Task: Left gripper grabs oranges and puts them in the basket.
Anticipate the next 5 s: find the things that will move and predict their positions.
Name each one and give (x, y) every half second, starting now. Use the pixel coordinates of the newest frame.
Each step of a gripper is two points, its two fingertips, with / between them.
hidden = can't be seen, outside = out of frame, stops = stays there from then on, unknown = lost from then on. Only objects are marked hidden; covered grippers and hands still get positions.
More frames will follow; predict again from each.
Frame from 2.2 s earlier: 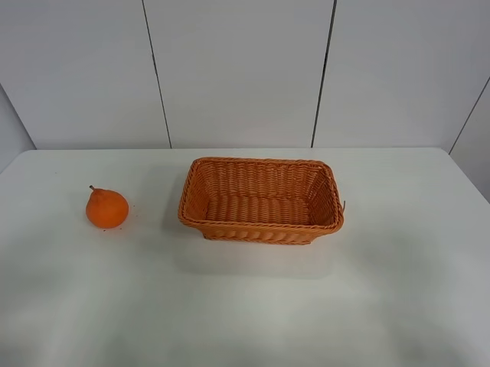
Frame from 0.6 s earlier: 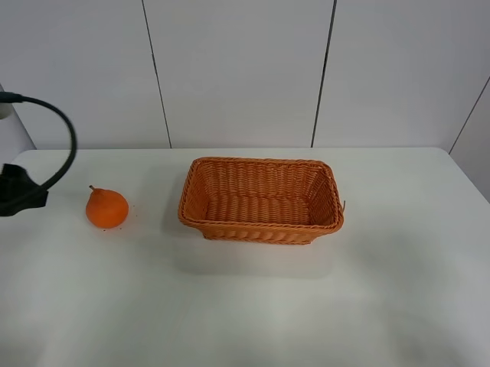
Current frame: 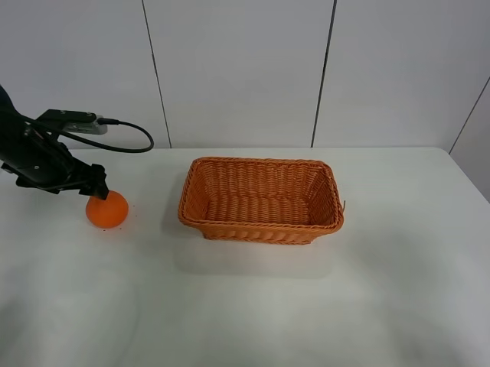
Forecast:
orange with stem: (106, 208) (106, 208) (106, 209) (111, 205) (129, 180) (147, 155) (178, 159) (215, 174) (251, 189) (262, 195) (262, 196)
black robot gripper: (57, 193)/(103, 199) (79, 199)/(120, 206) (89, 207)/(122, 215) (98, 199)/(117, 207) (115, 175)/(135, 183) (132, 151)/(153, 160) (164, 155)/(184, 163) (202, 169)/(220, 176) (240, 183)/(256, 190) (252, 188)/(267, 196) (251, 190)/(266, 198)

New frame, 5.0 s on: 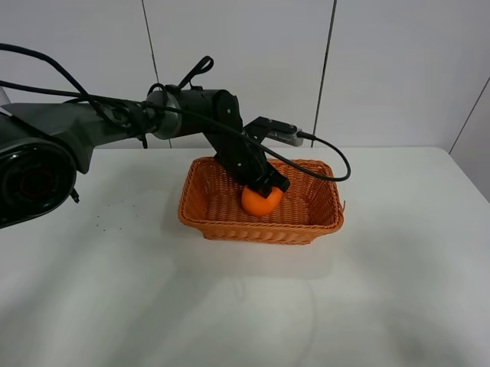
black robot gripper: (251, 190)/(266, 198) (247, 196)/(265, 204) (241, 191)/(272, 203) (230, 164)/(266, 179) (165, 138)/(204, 150) (100, 113)/(142, 122) (38, 119)/(86, 125) (4, 121)/(52, 127) (0, 144)/(19, 148) outside outside

